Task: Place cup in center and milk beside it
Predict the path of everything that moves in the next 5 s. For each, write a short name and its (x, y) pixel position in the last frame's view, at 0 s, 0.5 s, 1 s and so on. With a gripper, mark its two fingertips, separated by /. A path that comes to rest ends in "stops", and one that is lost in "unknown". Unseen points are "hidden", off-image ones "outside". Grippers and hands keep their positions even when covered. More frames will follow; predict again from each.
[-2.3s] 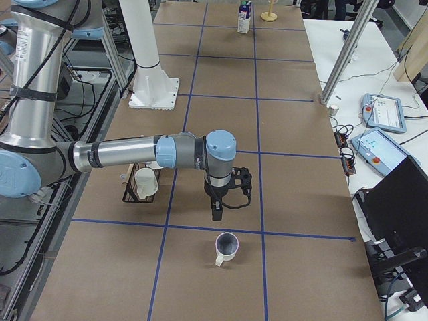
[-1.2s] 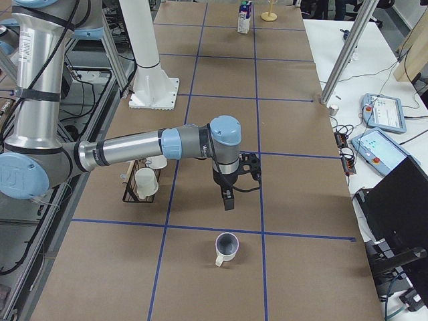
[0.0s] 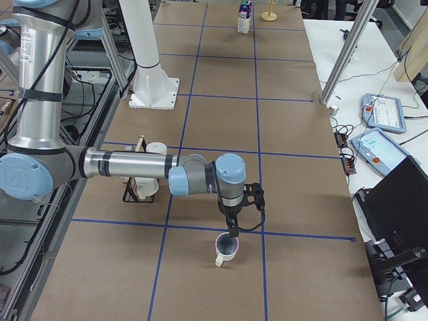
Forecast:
white mug with dark interior: (227, 247) (226, 250) (225, 253) (233, 244) (250, 226) (265, 177) (256, 127) (239, 99) (230, 91) (228, 90) (227, 90)
robot's right gripper: (228, 216)/(231, 239) (223, 220)/(226, 240) (221, 232)/(223, 245) (225, 239)/(225, 240) (246, 216)/(247, 217) (265, 162)/(266, 163) (258, 111)/(258, 112) (238, 90)/(238, 90) (229, 83)/(229, 83) (227, 83)/(227, 84) (233, 73)/(233, 81)

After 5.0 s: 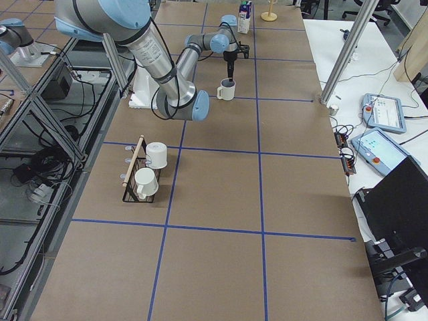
robot's left gripper: outside outside outside outside outside outside outside outside outside (249, 2)/(245, 8) (248, 7)/(244, 12)
robot's right gripper: (231, 75)/(231, 82) (257, 70)/(258, 81) (272, 106)/(278, 119) (259, 151)/(265, 169) (224, 183)/(225, 203) (214, 196)/(213, 216) (227, 201)/(228, 223) (230, 210)/(232, 233) stops

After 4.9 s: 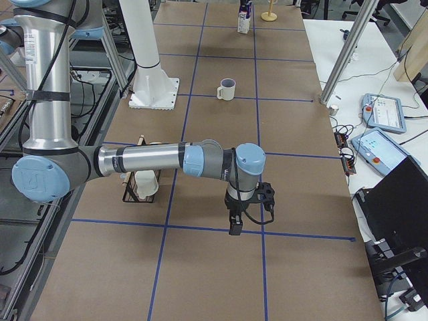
blue and white milk carton: (244, 17) (244, 17) (244, 17) (243, 23) (242, 33) (241, 44) (236, 56) (231, 67) (230, 69) stops
robot's left gripper: (248, 6)/(244, 12) (247, 11)/(244, 14) (247, 10)/(244, 13) (247, 5)/(245, 8) (246, 18)/(246, 20) (240, 41)/(240, 45) (233, 57)/(233, 62) (232, 60)/(232, 65) (234, 57)/(233, 64) (241, 43)/(238, 50) (251, 22)/(246, 30)

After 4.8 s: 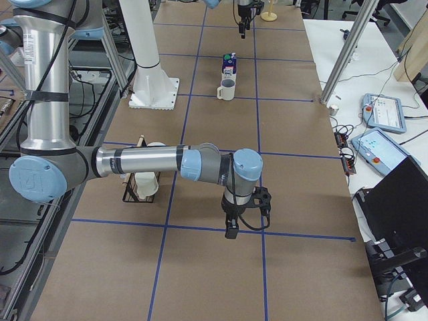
robot's left gripper: (248, 31)/(243, 39) (250, 9)/(246, 16) outside/(244, 3) outside/(236, 5) outside/(235, 5) outside/(233, 5) stops

